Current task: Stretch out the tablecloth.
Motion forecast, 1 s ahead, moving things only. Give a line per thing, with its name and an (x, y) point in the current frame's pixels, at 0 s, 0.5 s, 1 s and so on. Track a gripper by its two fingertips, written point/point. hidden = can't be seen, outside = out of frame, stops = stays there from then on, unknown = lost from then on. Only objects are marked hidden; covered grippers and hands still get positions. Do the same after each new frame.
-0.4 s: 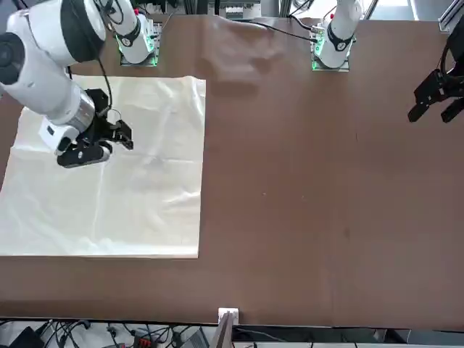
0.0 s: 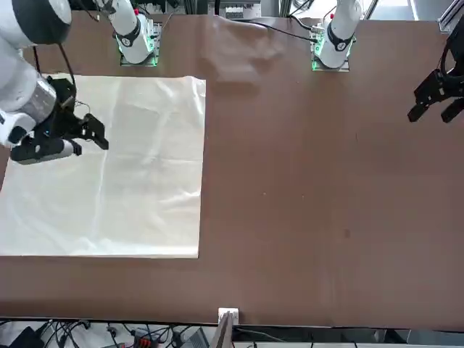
left gripper: (107, 149)/(79, 154) (78, 140)/(46, 144) (80, 138)/(47, 143)

